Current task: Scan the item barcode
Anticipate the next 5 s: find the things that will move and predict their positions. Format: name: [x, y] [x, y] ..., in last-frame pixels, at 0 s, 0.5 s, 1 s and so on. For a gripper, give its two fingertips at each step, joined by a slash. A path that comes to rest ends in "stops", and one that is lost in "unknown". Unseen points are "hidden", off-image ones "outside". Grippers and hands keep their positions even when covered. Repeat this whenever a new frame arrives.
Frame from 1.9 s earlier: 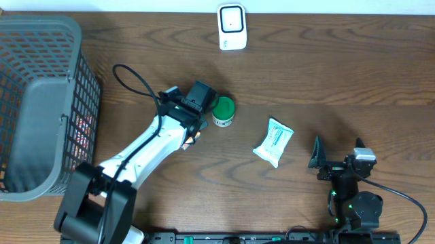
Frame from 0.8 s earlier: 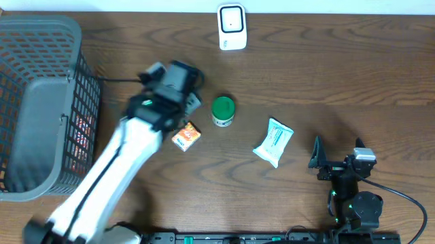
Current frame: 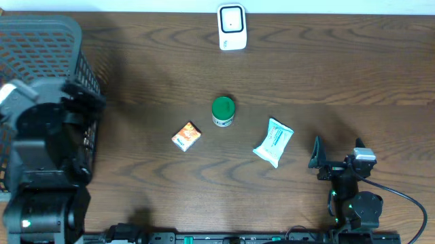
red snack bar: hidden [82, 137] [82, 137] [82, 137] [82, 137] [82, 137] [82, 137] [80, 137] [68, 131] [16, 100] [28, 82]
robot's left gripper: [42, 113]/[71, 79] outside outside/[2, 85] [29, 149]/[35, 112] [50, 169]/[55, 134] [64, 178]/[69, 145] [69, 179]/[76, 148] [77, 168]/[80, 153] [78, 153]/[78, 152] [19, 122]/[20, 120] [33, 107]/[34, 106]

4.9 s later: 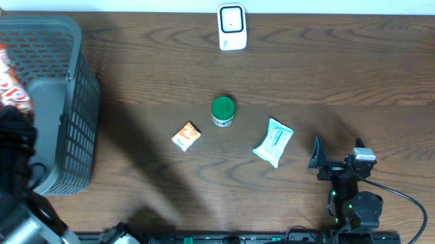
red snack bar: [12, 84] [89, 76] [137, 76] [169, 82] [175, 98] [179, 115] [191, 127] [211, 138] [219, 142] stops
robot's left gripper: [14, 111]/[15, 109] [77, 101]/[79, 100] [128, 89]/[130, 88] [163, 85]/[164, 85] [164, 97]/[165, 97] [166, 116]/[167, 117] [176, 128]/[178, 128] [188, 133]/[210, 143] [156, 106]/[194, 104] [53, 52]/[104, 34] [17, 44]/[73, 34]

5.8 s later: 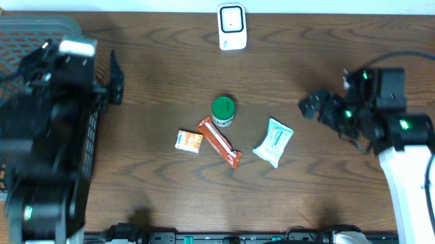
white jar with green lid: [223, 111] [223, 111] [223, 111] [223, 111] [223, 111] [223, 111] [223, 111] [227, 111] [235, 110] stops
robot's left gripper: [49, 46]/[108, 54] [3, 81]/[77, 81] [3, 82]/[76, 82] outside/[72, 81] outside/[73, 81] outside/[72, 81] outside/[70, 81] stops
robot's right gripper: [298, 98]/[327, 113] [246, 87]/[274, 97] [237, 79]/[264, 102] [211, 84]/[241, 102] [212, 89]/[240, 109] [209, 98]/[235, 116] [208, 110]/[231, 125] [214, 116]/[232, 122] [224, 113]/[253, 113] [227, 113]/[257, 112] [225, 109]/[255, 108]

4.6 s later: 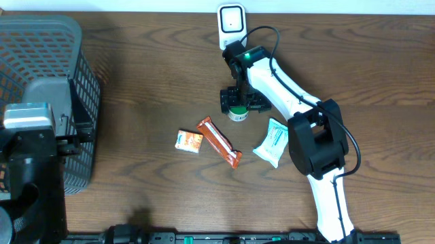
white jar with green lid: [238, 107] [237, 108] [236, 108] [236, 109] [242, 113] [251, 110] [246, 102] [241, 75] hidden hidden hidden
robot's left gripper: outside/[69, 81] outside/[69, 81] outside/[69, 81] outside/[69, 80] outside/[67, 79] outside/[45, 127] outside/[34, 164] outside/[34, 164] outside/[45, 161] outside/[46, 161] outside/[58, 160]
robot's right gripper: [227, 112]/[257, 111] [223, 109]/[253, 108] [225, 110]/[245, 109] [225, 114]/[248, 113] [229, 116]/[248, 117] [243, 112]/[263, 112] [228, 107]/[249, 108] [230, 81]/[252, 81] [223, 14]/[245, 11] [222, 4]/outside [223, 11]/[242, 6]

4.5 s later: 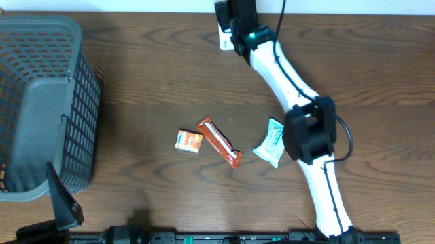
white jar with green lid: hidden hidden hidden hidden [432, 90] [434, 127] [434, 142] stops
robot's left gripper: outside/[46, 161] outside/[58, 160] [24, 178]/[89, 175] [45, 182]/[102, 183] stops
robot's right gripper: [222, 4]/outside [223, 11]/[242, 6] [270, 6]/[293, 1] [388, 50]/[413, 56] [421, 87]/outside [429, 126]/outside outside outside [354, 60]/[388, 78] [271, 92]/[312, 86] [249, 146]/[281, 131]

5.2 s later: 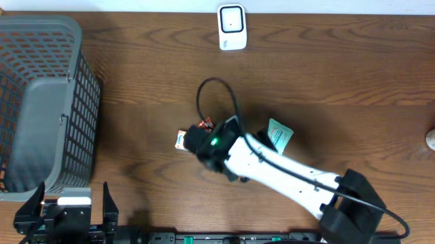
pale teal wipes packet: [273, 142] [275, 141] [276, 140] [277, 139] [270, 140] [229, 143] [224, 133] [220, 122] [246, 93] [266, 65] hidden
robot's right gripper: [242, 163]/[271, 145] [246, 172]/[272, 155] [251, 165]/[275, 148] [277, 148]/[284, 144] [265, 145]/[265, 145] [230, 143]/[230, 143] [226, 127]/[226, 127] [227, 121]/[227, 121] [248, 105]/[248, 105] [266, 58]/[266, 58] [256, 32]/[256, 32]

